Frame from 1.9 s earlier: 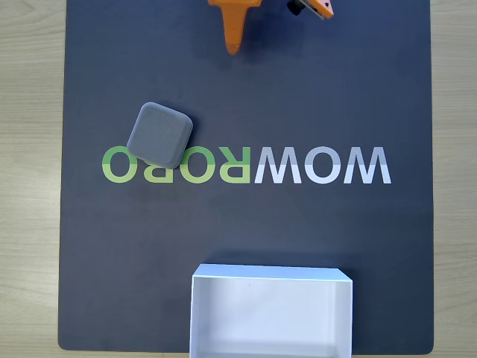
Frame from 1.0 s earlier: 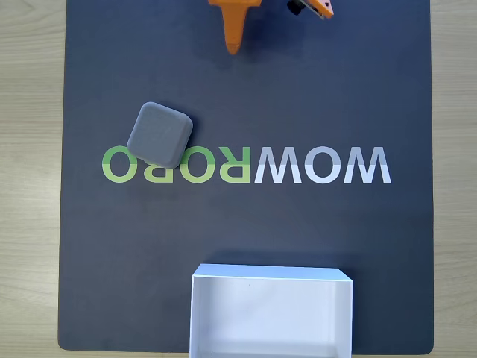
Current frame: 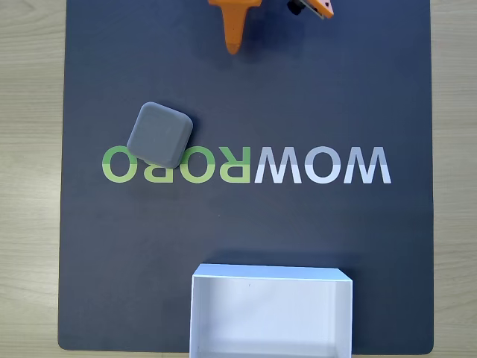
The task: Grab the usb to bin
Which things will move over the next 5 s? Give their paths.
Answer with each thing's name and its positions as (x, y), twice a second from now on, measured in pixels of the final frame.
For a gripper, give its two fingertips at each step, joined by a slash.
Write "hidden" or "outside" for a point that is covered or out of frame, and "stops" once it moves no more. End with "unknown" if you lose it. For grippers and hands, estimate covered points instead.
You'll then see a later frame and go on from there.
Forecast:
gray rounded USB case: (160, 135) (160, 135) (160, 135) (160, 135) (160, 135) (160, 135) (160, 135) (160, 136) (160, 137) (192, 145) (306, 97)
gripper: (236, 47)/(237, 49) (237, 47)/(237, 49) (240, 48)/(241, 51) (162, 102)/(161, 106) (153, 94)/(151, 110) (155, 93)/(140, 168) (176, 88)/(168, 160) (182, 101)/(176, 168) (180, 112)/(175, 151) (195, 137)/(198, 187) (287, 88)/(347, 112)

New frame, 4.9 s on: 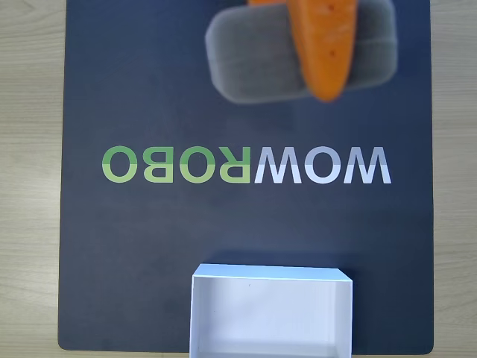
gray rounded USB case: (302, 49) (322, 287) (288, 312) (266, 328) (273, 324) stops
gripper: (275, 66)/(328, 87) (308, 240)/(348, 301) (263, 318)/outside (267, 317)/outside (273, 309)/outside (283, 261)/(295, 286) (263, 83)/(265, 86) (252, 47)/(254, 50) stops

